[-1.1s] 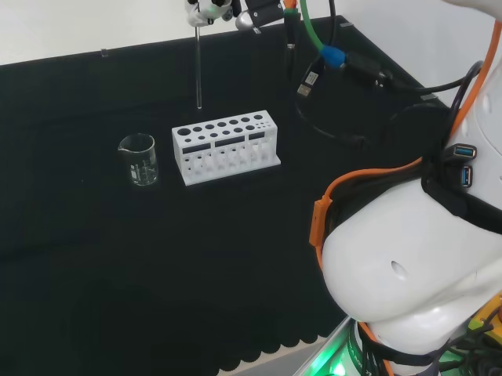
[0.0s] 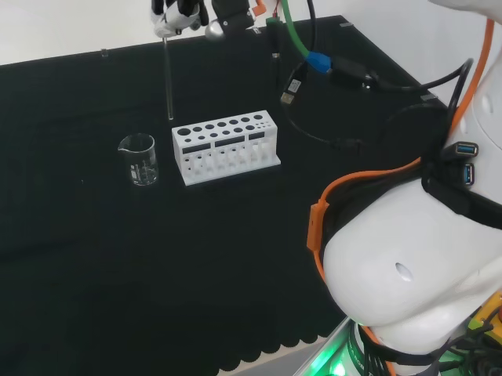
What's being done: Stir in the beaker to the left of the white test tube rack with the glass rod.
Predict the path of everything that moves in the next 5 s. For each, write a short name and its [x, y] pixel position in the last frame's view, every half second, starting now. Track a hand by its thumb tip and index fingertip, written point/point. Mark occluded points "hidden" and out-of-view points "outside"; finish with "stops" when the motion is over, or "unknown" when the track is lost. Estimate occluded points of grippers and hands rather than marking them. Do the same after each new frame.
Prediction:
glass rod: [167, 73] [138, 81] [120, 88] [113, 95] [128, 90] [140, 87] [140, 91] [139, 102] [141, 113] [139, 117] [137, 120]
five-fingered robot hand: [172, 25]/[163, 32] [142, 31]/[133, 39] [123, 37]/[114, 46] [117, 45]/[107, 53] [132, 40]/[123, 49] [143, 38]/[135, 46] [144, 42]/[135, 51] [142, 52]/[133, 62] [145, 65]/[136, 75] [142, 69]/[133, 78] [140, 72]/[130, 82]

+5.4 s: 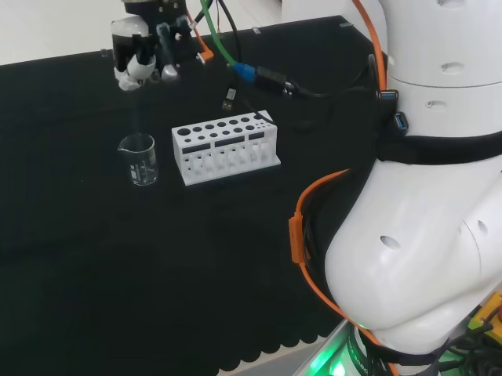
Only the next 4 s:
glass rod: [135, 123] [132, 128] [130, 132] [130, 134] [135, 133] [140, 132] [140, 130] [134, 127] [131, 126]
five-fingered robot hand: [137, 75]/[128, 85] [134, 81]/[125, 90] [130, 86]/[121, 95] [130, 89]/[122, 98] [136, 87]/[128, 97] [142, 86]/[134, 96] [142, 84]/[134, 93] [135, 81]/[127, 90] [132, 79]/[124, 89]

